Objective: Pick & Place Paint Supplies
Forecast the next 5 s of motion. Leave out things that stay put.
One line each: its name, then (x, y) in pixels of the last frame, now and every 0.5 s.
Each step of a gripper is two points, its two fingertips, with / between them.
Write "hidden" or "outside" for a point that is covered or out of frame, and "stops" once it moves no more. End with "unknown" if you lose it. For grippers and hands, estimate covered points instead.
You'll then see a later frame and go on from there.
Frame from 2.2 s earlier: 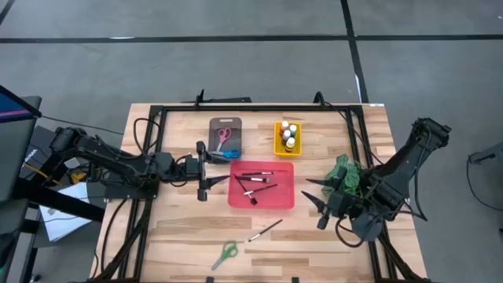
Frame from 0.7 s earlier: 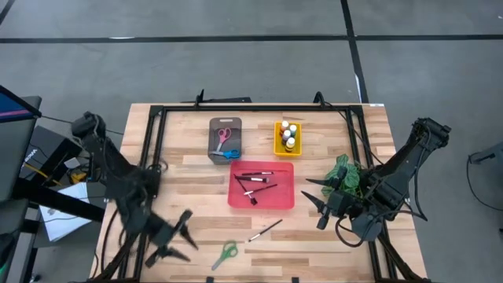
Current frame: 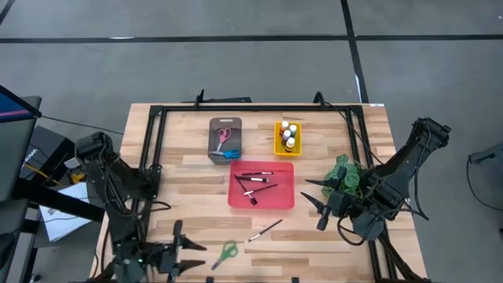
robot's left gripper: (206, 251)/(205, 262) (215, 250)/(212, 261) (228, 238)/(226, 248) (232, 242)/(229, 251) (229, 251)/(226, 259) (227, 246)/(225, 254) (222, 239)/(224, 246) (222, 241)/(225, 248) (222, 243)/(224, 247) (222, 241)/(222, 242) (222, 233)/(222, 233)

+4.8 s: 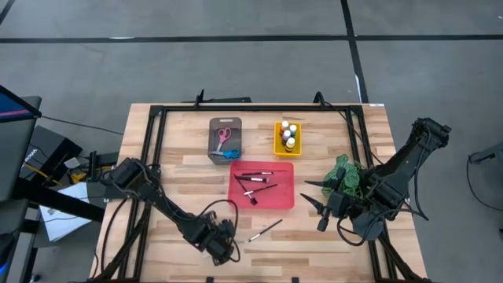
robot's left gripper: (223, 238)/(223, 238) (217, 228)/(217, 228) (208, 197)/(208, 197) (214, 161)/(214, 161) (225, 129)/(225, 129) (223, 124)/(223, 124) (227, 131)/(227, 131) (226, 132)/(226, 132) (225, 131)/(227, 132) (225, 131)/(227, 133) (227, 125)/(230, 127)

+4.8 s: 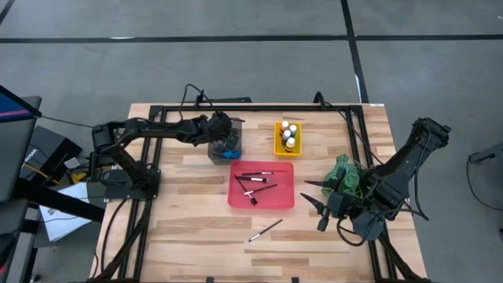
robot's left gripper: (225, 129)/(228, 131) (233, 150)/(234, 154) (209, 241)/(205, 245) (244, 258)/(242, 264) (245, 247)/(245, 252) (244, 237)/(245, 242) (247, 237)/(248, 241) (250, 238)/(251, 242) (250, 239)/(251, 242) (248, 242)/(248, 242) (241, 240)/(241, 240)

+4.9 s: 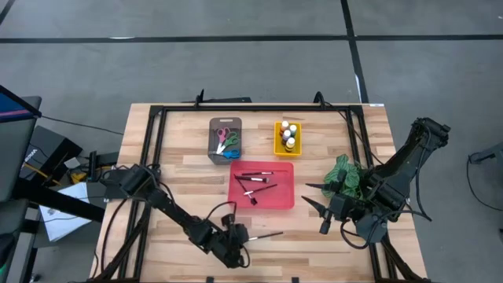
thin black paintbrush: (264, 237) (246, 234) (228, 231) (233, 209) (244, 183) (254, 175) (262, 179) (263, 182) (265, 182) (269, 183) (272, 183)
robot's left gripper: (245, 241)/(245, 241) (231, 238)/(231, 238) (209, 233)/(209, 233) (207, 214)/(207, 214) (221, 184)/(221, 184) (237, 175)/(237, 175) (244, 180)/(244, 180) (245, 184)/(245, 184) (246, 184)/(246, 184) (250, 185)/(250, 185) (254, 184)/(254, 184)

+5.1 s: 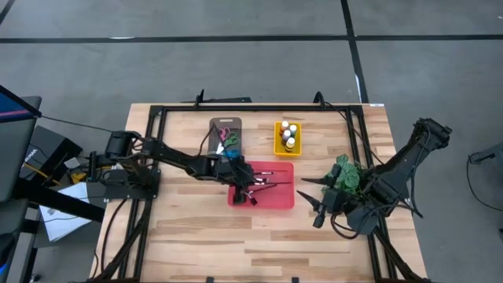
thin black paintbrush: (273, 183) (270, 184) (266, 187) (264, 188) (263, 188) (263, 184) stops
robot's left gripper: (254, 184)/(254, 184) (250, 185)/(250, 185) (248, 187)/(248, 187) (245, 188)/(245, 188) (246, 187)/(246, 189) (246, 185)/(246, 188) (250, 180)/(250, 183) (249, 182)/(248, 183) (219, 176)/(219, 176) (209, 173)/(209, 174) (208, 175)/(208, 175)

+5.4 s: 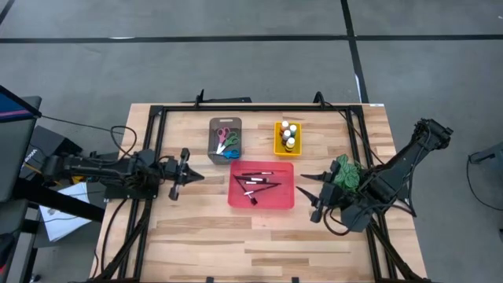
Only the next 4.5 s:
robot's left gripper: (204, 178)/(204, 178) (202, 174)/(202, 174) (201, 169)/(201, 169) stops
robot's right gripper: (297, 186)/(301, 176) (298, 189)/(302, 178) (298, 190)/(302, 179) (291, 182)/(296, 172) (254, 202)/(255, 190) (248, 206)/(245, 196) (279, 186)/(277, 176) (296, 179)/(295, 170) (300, 178)/(299, 170) (302, 177)/(301, 168)

